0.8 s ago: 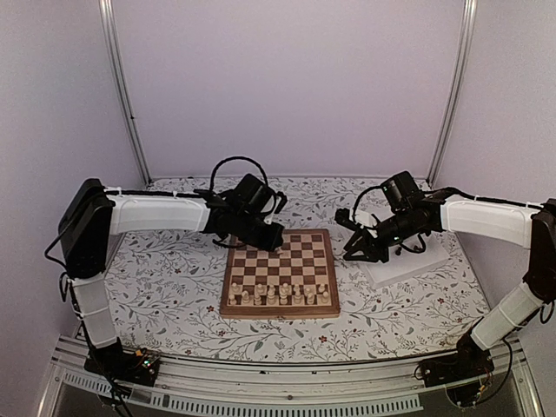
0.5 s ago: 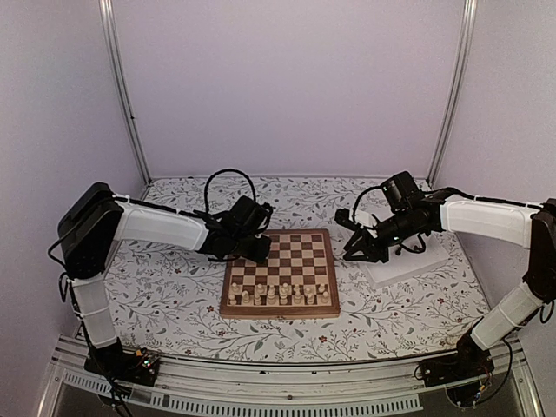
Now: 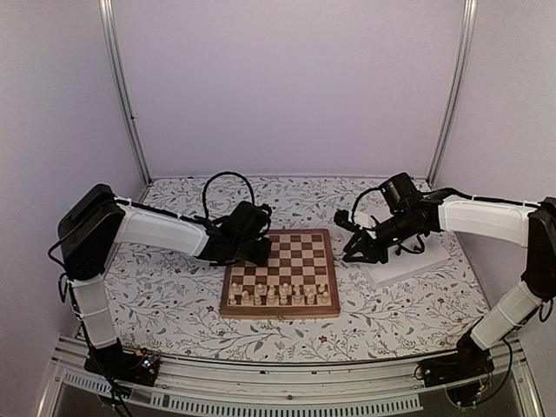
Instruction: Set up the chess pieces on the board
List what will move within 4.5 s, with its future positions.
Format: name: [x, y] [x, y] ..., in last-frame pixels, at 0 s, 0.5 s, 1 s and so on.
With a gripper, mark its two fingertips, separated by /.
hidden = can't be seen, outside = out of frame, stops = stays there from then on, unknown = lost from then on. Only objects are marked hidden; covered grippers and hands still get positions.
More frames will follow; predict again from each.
robot's left gripper: [257, 245]/[267, 249] [258, 244]/[269, 246] [258, 253]/[266, 254] [255, 247]/[259, 247] [242, 281]/[246, 283] [248, 283]/[252, 285] [249, 283]/[254, 286] [249, 280]/[256, 284] [243, 236]/[259, 245] [188, 166]/[222, 178]
robot's right gripper: [345, 259]/[346, 251] [345, 259]/[346, 251] [345, 259]/[346, 251] [345, 259]/[346, 251] [345, 260]/[346, 252] [345, 261]/[345, 253] [345, 262]/[345, 254] [345, 262]/[345, 254] [357, 231]/[359, 222] [409, 173]/[432, 159]

